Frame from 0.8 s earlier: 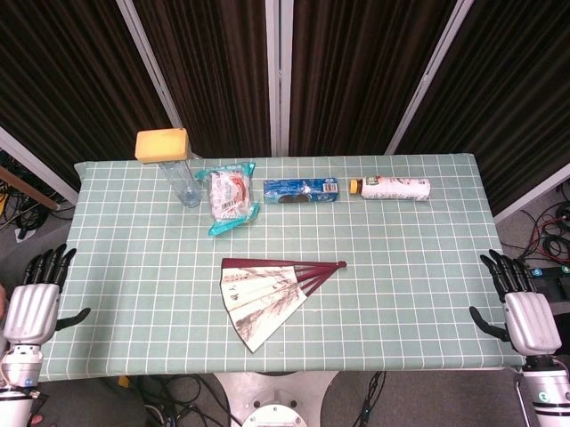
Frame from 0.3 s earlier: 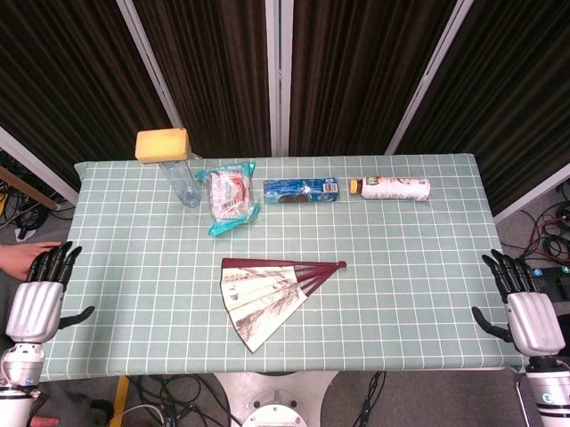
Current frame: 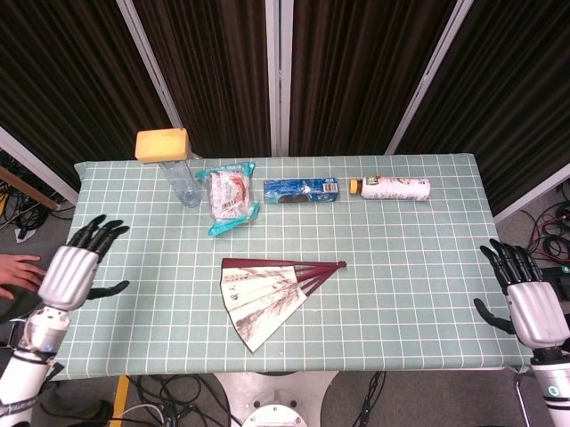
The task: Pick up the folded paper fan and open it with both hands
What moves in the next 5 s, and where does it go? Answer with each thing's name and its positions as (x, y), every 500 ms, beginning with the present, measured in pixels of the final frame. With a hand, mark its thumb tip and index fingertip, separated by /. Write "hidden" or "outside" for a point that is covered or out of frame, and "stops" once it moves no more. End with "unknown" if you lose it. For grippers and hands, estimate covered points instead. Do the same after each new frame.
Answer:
paper folding fan with dark red ribs: (265, 295) (265, 295) (265, 295) (265, 295) (265, 295) (265, 299) (251, 285) (234, 262) (243, 270) (249, 275) (246, 269)
left robot hand: (128, 283)/(128, 228) (227, 272)/(247, 236) (265, 271)/(282, 243) (272, 273)/(286, 250) (276, 276)/(289, 255) (277, 275)/(285, 262) (262, 261)/(265, 249) (246, 258)/(244, 246) (254, 265)/(249, 253) (260, 270)/(253, 259) (246, 271)/(241, 260)
right robot hand: (475, 300)/(481, 246) (476, 297)/(480, 244) (474, 296)/(478, 243) (477, 297)/(481, 243) (483, 298)/(488, 245) (484, 297)/(491, 244) (480, 296)/(486, 243) (426, 301)/(422, 250) (363, 290)/(352, 247) (309, 280)/(290, 247) (324, 251)/(306, 227)
human hand: (13, 297)/(37, 288) (4, 292)/(9, 281) outside outside outside outside outside outside outside outside outside

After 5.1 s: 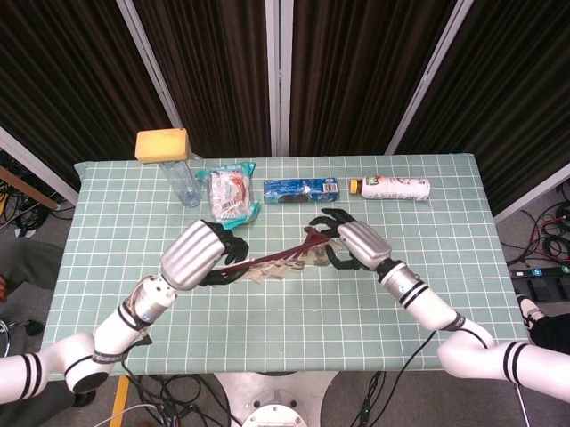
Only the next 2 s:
paper folding fan with dark red ribs: (246, 268) (283, 246) (293, 251) (298, 257) (297, 262)
left robot hand: (243, 271)/(239, 261) (242, 268)/(250, 259) (252, 281)/(261, 272) (261, 293)/(273, 282) (267, 296)/(283, 282)
right robot hand: (327, 246)/(310, 223) (379, 216)/(371, 183) (394, 230)/(392, 202) (401, 251)/(401, 223) (401, 271)/(395, 234)

